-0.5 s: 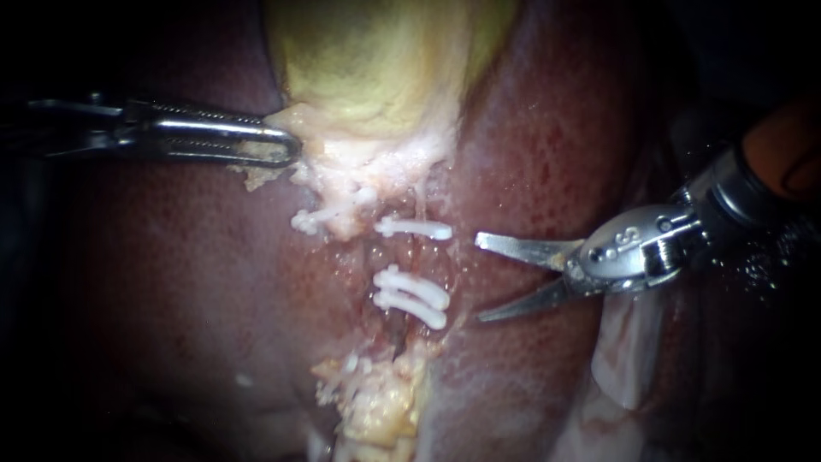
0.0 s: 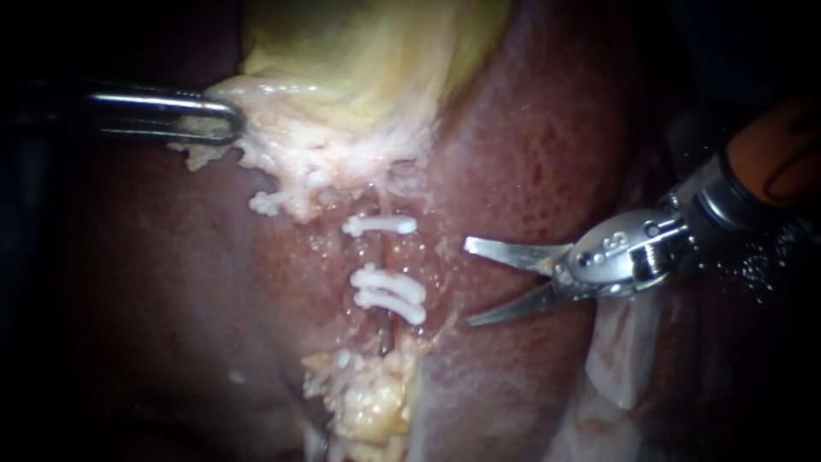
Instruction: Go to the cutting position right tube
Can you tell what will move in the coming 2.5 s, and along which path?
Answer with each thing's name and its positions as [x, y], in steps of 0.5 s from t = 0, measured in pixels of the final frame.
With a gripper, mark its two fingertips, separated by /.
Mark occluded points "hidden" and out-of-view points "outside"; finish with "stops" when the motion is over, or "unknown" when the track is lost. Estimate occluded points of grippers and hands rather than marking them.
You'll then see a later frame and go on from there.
thin tube with white clips: [386, 266] [386, 266] [387, 266] [387, 266] [382, 275] [377, 285]
right gripper: [464, 244]/[468, 321] [408, 226]/[389, 286] [379, 238]/[363, 288] [349, 249]/[333, 294] [323, 254]/[309, 305] [294, 262]/[298, 323]

